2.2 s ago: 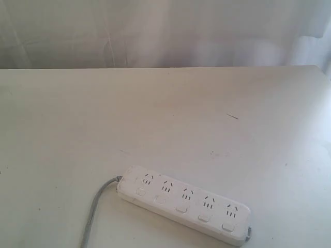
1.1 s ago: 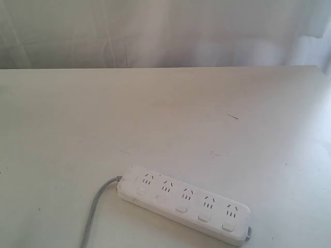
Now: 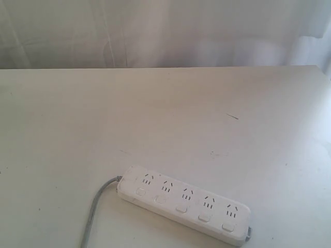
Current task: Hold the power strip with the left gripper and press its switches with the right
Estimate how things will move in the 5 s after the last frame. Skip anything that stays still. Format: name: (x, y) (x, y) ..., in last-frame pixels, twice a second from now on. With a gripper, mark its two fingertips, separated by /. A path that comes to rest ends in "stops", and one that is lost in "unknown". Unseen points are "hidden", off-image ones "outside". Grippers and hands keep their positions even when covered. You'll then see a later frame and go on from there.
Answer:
robot's left gripper: outside outside outside outside outside outside (69, 14)/(83, 55) (146, 64)/(160, 103) (138, 55)/(154, 93) (142, 73)/(156, 106) (158, 95)/(167, 133)

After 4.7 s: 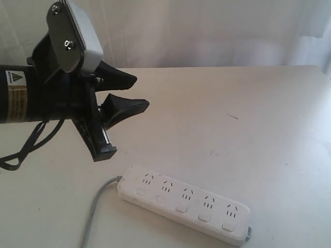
robot's left gripper: (148, 79)/(160, 113) (134, 68)/(151, 93) (119, 38)/(142, 58) (101, 47)/(123, 73) (141, 105)/(148, 137) (173, 125)/(170, 161) (181, 133)/(175, 169) (160, 154)/(148, 199) (180, 128)/(171, 185) (180, 133)/(160, 182) (180, 115)/(169, 163)

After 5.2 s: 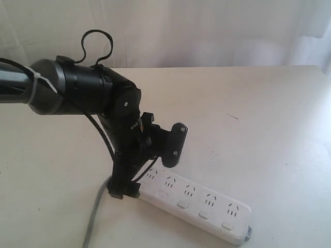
white power strip: (186, 201) (186, 201) (185, 204) (184, 205) (183, 203) (182, 203) (182, 203) (181, 202) (176, 198) stops
robot's left gripper: (171, 111)/(164, 159) (171, 123)/(157, 168) (163, 138)/(146, 181) (172, 137)/(165, 183) (169, 139)/(164, 175) (167, 140)/(164, 176) (167, 140)/(164, 176) (166, 140)/(162, 176) (161, 138)/(158, 174) stops
robot's right gripper: outside outside outside outside outside outside outside outside outside outside (230, 135)/(230, 135)

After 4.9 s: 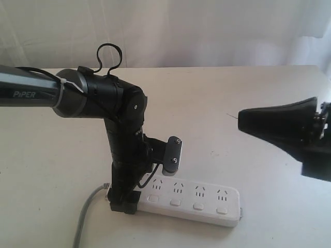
robot's right gripper: (240, 121)/(240, 121) (191, 179)/(191, 179) (178, 206)/(178, 206) (176, 199)/(176, 199) (172, 194)/(172, 194) (168, 201)/(169, 201) (173, 205)/(173, 205) (173, 205)/(174, 205) (176, 225)/(176, 225) (173, 198)/(173, 198) (194, 196)/(194, 196)

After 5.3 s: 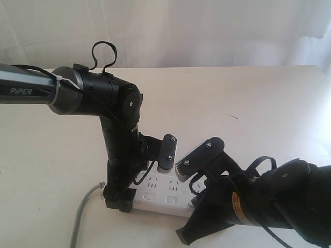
white power strip: (170, 196) (170, 196) (170, 196) (169, 195) (167, 193) (165, 191) (163, 189) stops
robot's left gripper: (154, 138)/(151, 173) (154, 138)/(151, 173) (154, 138)/(151, 173) (153, 138)/(151, 173) (147, 137)/(148, 172) stops
robot's right gripper: (196, 202)/(196, 201) (192, 196)/(192, 196) (193, 205)/(193, 205) (195, 202)/(195, 202) (218, 190)/(218, 190) (218, 188)/(218, 188) (209, 189)/(209, 189) (209, 187)/(209, 187) (208, 186)/(208, 185) (202, 180)/(202, 180) (210, 185)/(210, 185)

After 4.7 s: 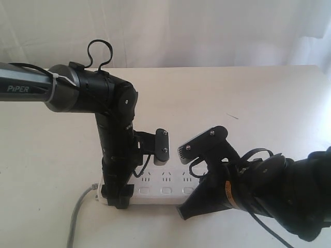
white power strip: (163, 187) (163, 187) (163, 187) (162, 187) (161, 188) (161, 188) (161, 188) (161, 188) (161, 188) (158, 192) (158, 192)
robot's left gripper: (146, 137)/(148, 171) (146, 137)/(148, 171) (146, 137)/(148, 171) (146, 137)/(148, 171) (146, 137)/(147, 171) (145, 138)/(146, 172) (145, 138)/(146, 172) (145, 138)/(146, 172) (145, 138)/(146, 172) (135, 140)/(137, 181) (134, 106)/(138, 150)
robot's right gripper: (203, 183)/(203, 183) (215, 187)/(215, 187) (216, 185)/(216, 185) (211, 184)/(211, 184) (200, 179)/(200, 179) (204, 189)/(204, 189) (209, 191)/(209, 191) (227, 145)/(227, 145) (249, 93)/(249, 93) stops

